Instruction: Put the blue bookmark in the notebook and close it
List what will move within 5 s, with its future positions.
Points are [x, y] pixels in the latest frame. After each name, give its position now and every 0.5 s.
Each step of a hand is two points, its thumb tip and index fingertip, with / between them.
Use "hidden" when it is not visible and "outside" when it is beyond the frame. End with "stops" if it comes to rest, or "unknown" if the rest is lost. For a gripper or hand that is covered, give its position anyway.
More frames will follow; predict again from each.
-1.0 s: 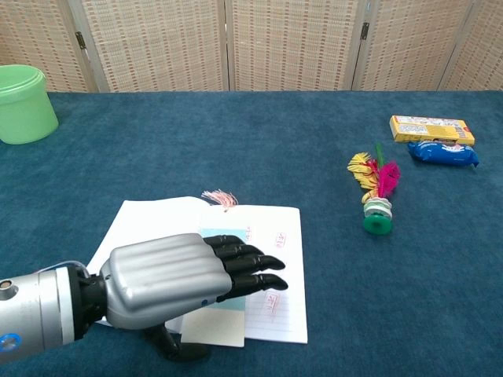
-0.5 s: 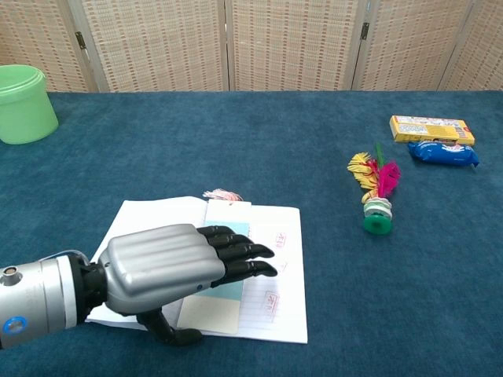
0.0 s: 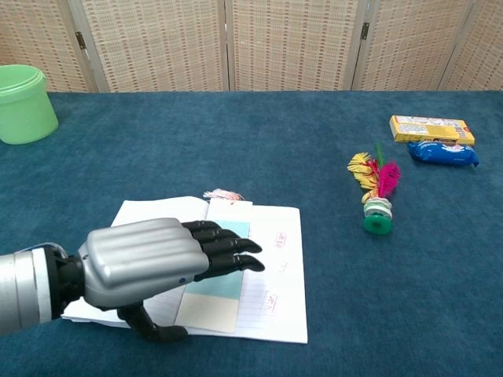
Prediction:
blue bookmark with pink tassel: [219, 263] [219, 263] [219, 263] [218, 263] [218, 262] [229, 258] [251, 248] [251, 247] hidden [252, 247] [252, 247]
white and yellow notebook: [195, 268] [195, 268] [195, 268] [194, 268] [194, 266] [203, 259] [236, 242] [267, 246] [277, 253] stops
silver and black robot hand: [186, 332]/[263, 268] [131, 314]/[205, 247] [94, 319]/[173, 252] [76, 322]/[152, 254] [73, 317]/[143, 252] [99, 294]/[163, 222] [155, 251]/[213, 169] [225, 241]/[282, 161] [260, 252]/[320, 172] [207, 219]/[251, 141] [84, 177]/[109, 99]

